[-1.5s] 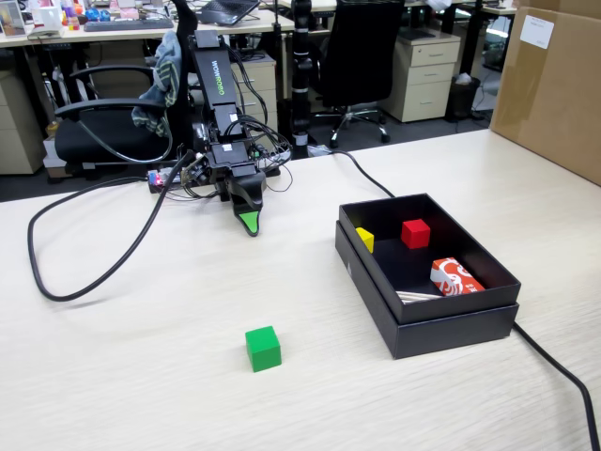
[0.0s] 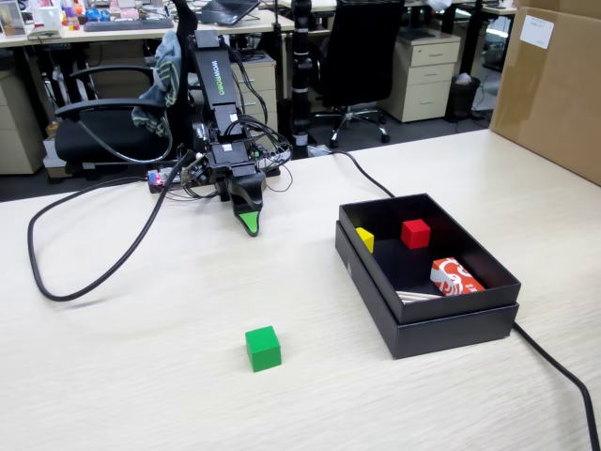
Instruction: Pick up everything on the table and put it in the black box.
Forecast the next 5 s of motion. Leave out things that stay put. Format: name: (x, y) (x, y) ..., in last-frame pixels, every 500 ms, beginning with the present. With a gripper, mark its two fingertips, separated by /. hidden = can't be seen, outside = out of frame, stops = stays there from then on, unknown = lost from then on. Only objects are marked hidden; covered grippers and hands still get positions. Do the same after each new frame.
green cube: (263, 349) (263, 349) (263, 349) (263, 349) (263, 349) (263, 349) (263, 349) (263, 349) (263, 349) (270, 319) (346, 201)
black robot gripper: (254, 235)/(255, 230) (254, 235)/(255, 230) (254, 235)/(255, 230) (254, 235)/(255, 230) (254, 235)/(255, 230) (253, 217)/(258, 210) (253, 236)/(258, 238) (258, 299)/(263, 316) (262, 335)/(268, 356) (269, 314)/(276, 333) (341, 202)/(357, 210)

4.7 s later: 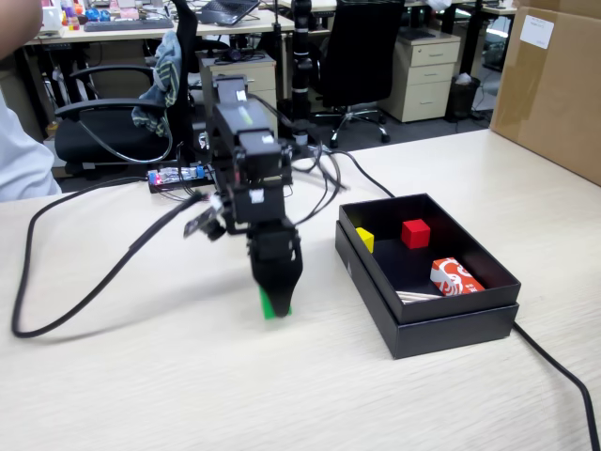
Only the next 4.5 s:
green cube: (275, 300) (393, 134) (393, 244) (397, 259) stops
black robot gripper: (273, 298)/(281, 316) (386, 138)/(408, 139) (388, 241)/(408, 253) (386, 230)/(424, 235) (301, 207)/(318, 194) (258, 212)/(264, 197) (243, 235)/(244, 230) stops

